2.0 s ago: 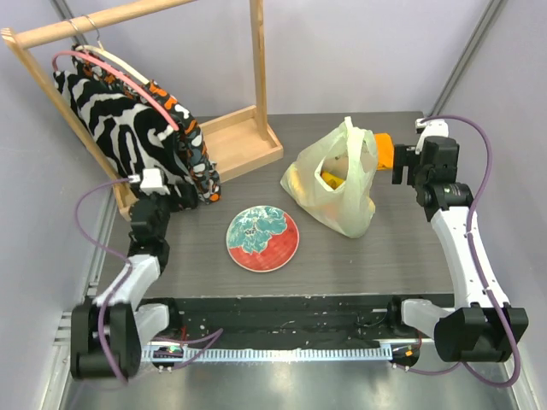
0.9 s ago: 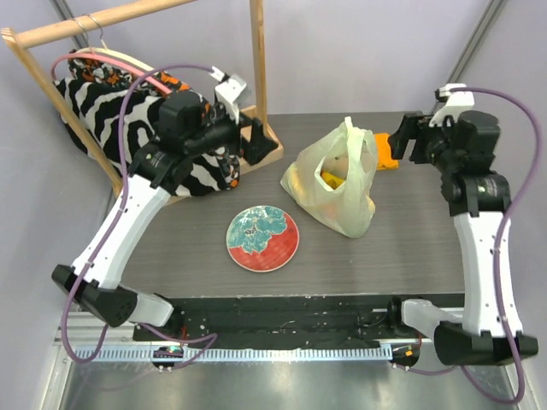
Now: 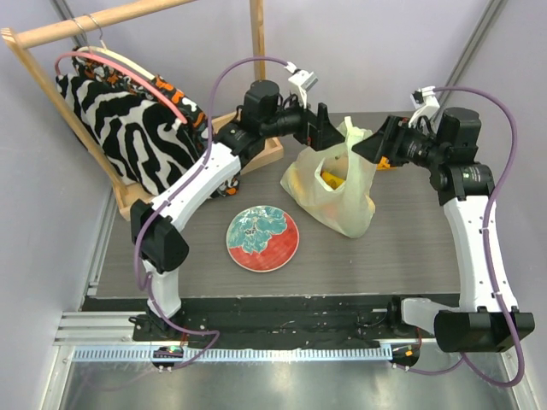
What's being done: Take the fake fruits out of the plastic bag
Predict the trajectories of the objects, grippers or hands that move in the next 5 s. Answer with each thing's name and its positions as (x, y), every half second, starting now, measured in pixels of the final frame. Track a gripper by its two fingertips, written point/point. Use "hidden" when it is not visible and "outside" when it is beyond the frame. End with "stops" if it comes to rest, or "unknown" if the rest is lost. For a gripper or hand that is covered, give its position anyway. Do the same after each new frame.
pale green plastic bag: (333, 181) (332, 156) (330, 125) (333, 140) (339, 151) (341, 155) (338, 146) (340, 150) (346, 166) (345, 168) (340, 169)
slender yellow banana bunch: (332, 181) (321, 179) (315, 168) hidden hidden hidden (364, 150) hidden (336, 162) (332, 167) (322, 174)
robot's left gripper: (326, 125)/(345, 138) (343, 119)/(343, 119) (295, 55)/(295, 55) (279, 171)/(279, 171) (293, 114)/(314, 131) (334, 116)/(343, 122) (293, 88)/(293, 88) (275, 168)/(288, 182) (311, 129)/(330, 146) (329, 145)/(349, 164) (294, 168)/(294, 168)
robot's right gripper: (354, 147)/(370, 147) (350, 126)/(350, 126) (375, 40)/(375, 40) (383, 171)/(383, 171) (386, 197)/(386, 197) (385, 190)/(385, 190) (391, 107)/(391, 107) (399, 200)/(399, 200) (395, 195)/(395, 195) (393, 192)/(393, 192) (402, 199)/(402, 199)

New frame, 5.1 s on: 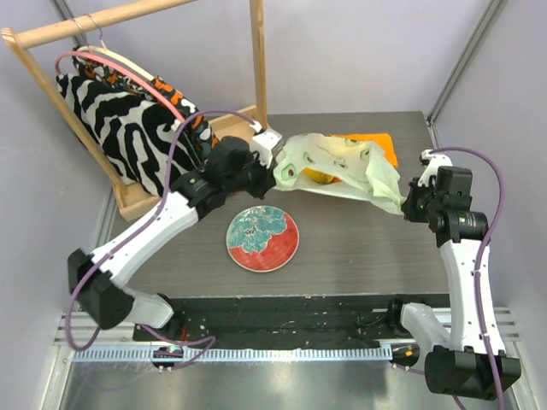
pale green plastic bag: (338, 169) (340, 177) (340, 179) (337, 179) (333, 179) (332, 179) (330, 177) (329, 177) (328, 176) stops
robot's left gripper: (277, 182)/(277, 182) (289, 186)/(290, 186) (291, 182)/(292, 182) (283, 185)/(283, 185) (288, 179)/(288, 179) (291, 172)/(292, 172) stops
robot's right gripper: (405, 207)/(405, 207) (394, 151)/(413, 144) (333, 185)/(336, 183) (327, 180)/(335, 177) (317, 175)/(322, 171) (309, 184)/(324, 183) (308, 170)/(324, 175) (321, 177)/(321, 177) (311, 175)/(320, 177) (300, 172)/(316, 178) (305, 180)/(316, 184)

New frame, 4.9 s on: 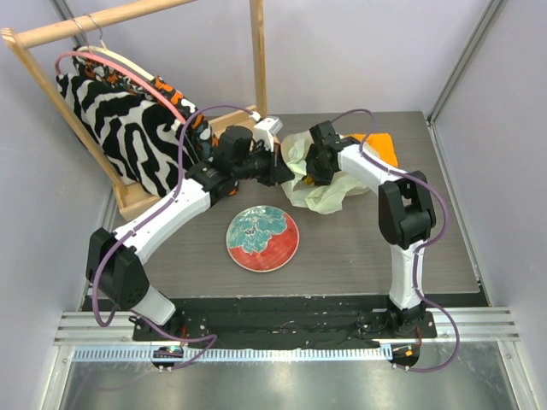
pale green plastic bag: (327, 173) (325, 170) (319, 172) (330, 174) (339, 149) (320, 168) (305, 154) (302, 148) stops
slender yellow banana bunch: (315, 176) (315, 173) (323, 164) (344, 154) (372, 115) (371, 101) (294, 150) (261, 206) (243, 220) (239, 219) (253, 233)
red-orange fake fruit: hidden hidden (340, 199) (345, 198) (342, 180) (341, 200) (331, 191) hidden hidden hidden (323, 191)
robot's left gripper: (294, 175)/(294, 175) (294, 173)/(294, 173) (295, 135)/(296, 135) (293, 138)/(293, 138) (303, 114)/(304, 114) (305, 99)/(305, 99) (277, 62)/(303, 73) (158, 61)/(200, 78) (165, 104)/(200, 115) (156, 110)/(193, 122) (160, 110)/(195, 122)
robot's right gripper: (303, 179)/(316, 184) (317, 180)/(320, 181) (335, 181)/(339, 180) (363, 166)/(367, 165) (387, 141)/(390, 143) (385, 120)/(388, 122) (319, 139)/(322, 136) (284, 215)/(286, 212) (272, 209)/(274, 206) (266, 211)/(269, 208) (268, 227)/(279, 214)

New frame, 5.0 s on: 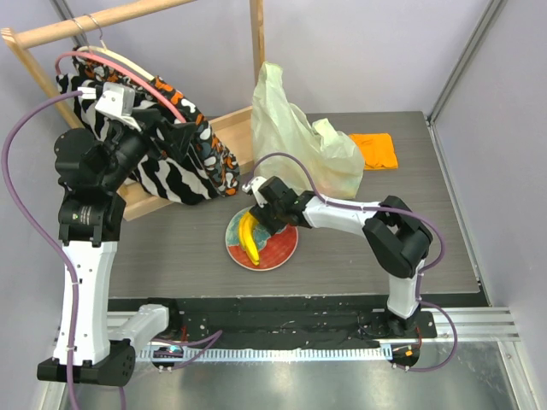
pale green plastic bag: (301, 147) (301, 147) (299, 152) (302, 157) (300, 169) (305, 196) (300, 197) (293, 201) (333, 191) (357, 190) (352, 204)
plump yellow banana bunch: hidden hidden hidden hidden (313, 173) (305, 192) hidden hidden (342, 179) (356, 186) (362, 198)
red-orange fake fruit: (323, 191) hidden (321, 191) (321, 191) hidden (292, 199) (292, 201) (288, 205) (312, 186) (333, 182) (343, 206)
robot's left gripper: (160, 111)/(194, 122) (179, 103)/(208, 111) (254, 69)/(282, 77) (277, 94)/(284, 95) (272, 131)/(272, 131) (270, 203)/(270, 203) (267, 196)/(267, 197) (259, 203)/(259, 203) (264, 201)/(264, 201) (307, 164)/(307, 164) (295, 211)/(296, 212)
robot's right gripper: (268, 227)/(279, 215) (276, 215)/(289, 201) (306, 137)/(331, 122) (332, 130)/(340, 127) (381, 144)/(381, 144) (355, 182)/(369, 175) (298, 181)/(301, 178) (300, 203)/(305, 201) (343, 185)/(367, 184) (401, 173)/(429, 178) (365, 196)/(383, 189)

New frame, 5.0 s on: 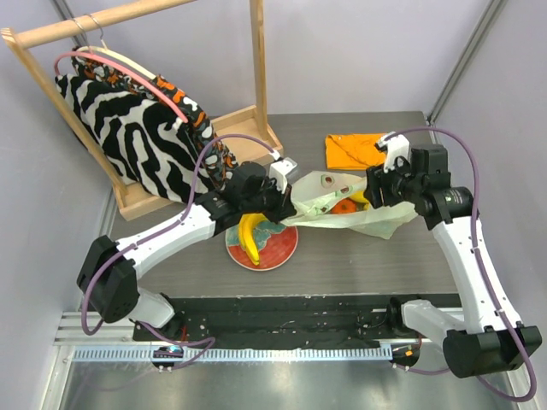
pale green plastic bag: (352, 205) (352, 205) (350, 205) (356, 197) (352, 194) (345, 186) (345, 184) (359, 173) (356, 177) (357, 178) (355, 181)
plump yellow banana bunch: (362, 199) (362, 199) hidden (373, 186) (365, 193) (356, 204) (359, 206) (378, 167) (375, 169) (374, 171) (373, 177)
red-orange fake fruit: (344, 208) (344, 206) (339, 203) (341, 193) (339, 195) (333, 191) hidden (346, 177) (345, 175) (347, 175) (343, 180)
robot's left gripper: (296, 211)/(296, 211) (297, 207)/(297, 208) (300, 210)/(300, 210) (304, 201)/(304, 201) (321, 141)/(321, 142) (309, 125)/(310, 125) (314, 125)/(314, 125) (296, 125)/(317, 131) (338, 138)/(347, 149) (348, 165)/(360, 164) (354, 155)/(362, 152)
robot's right gripper: (364, 194)/(381, 187) (353, 204)/(363, 195) (349, 200)/(363, 188) (357, 191)/(364, 185) (347, 205)/(352, 199) (369, 163)/(373, 159) (345, 207)/(348, 202) (364, 163)/(367, 162) (361, 165)/(363, 163) (360, 168)/(362, 166) (359, 174)/(361, 171)

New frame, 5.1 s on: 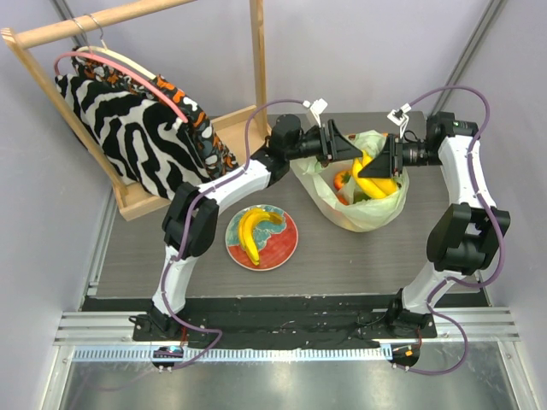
plump yellow banana bunch: (373, 178) (365, 174) (343, 166) (320, 161) (313, 163) (302, 163) (294, 181) (289, 209) (282, 232) (273, 237) (264, 241)
zebra-print garment on pink hanger: (130, 135) (130, 135) (130, 135) (130, 135) (130, 135) (130, 135) (126, 138) (119, 144) (115, 147) stops
orange and black patterned garment on cream hanger: (169, 124) (169, 124) (169, 124) (169, 124) (169, 124) (169, 124) (166, 129) (159, 139) (156, 143) stops
robot's left gripper: (354, 156)/(362, 153) (357, 157)/(357, 157) (329, 145)/(329, 145) (304, 138)/(304, 138) (298, 140)/(298, 140) (290, 139)/(290, 139) (267, 140)/(275, 138) (214, 125)/(229, 125) (211, 137)/(227, 136) (212, 134)/(228, 132) (219, 134)/(234, 132)
robot's right gripper: (359, 174)/(361, 171) (358, 176)/(363, 170) (367, 155)/(371, 159) (359, 136)/(366, 127) (311, 181)/(320, 152) (311, 173)/(316, 158) (298, 176)/(302, 169) (290, 203)/(297, 204) (282, 228)/(291, 230) (268, 229)/(277, 231) (260, 226)/(269, 228)

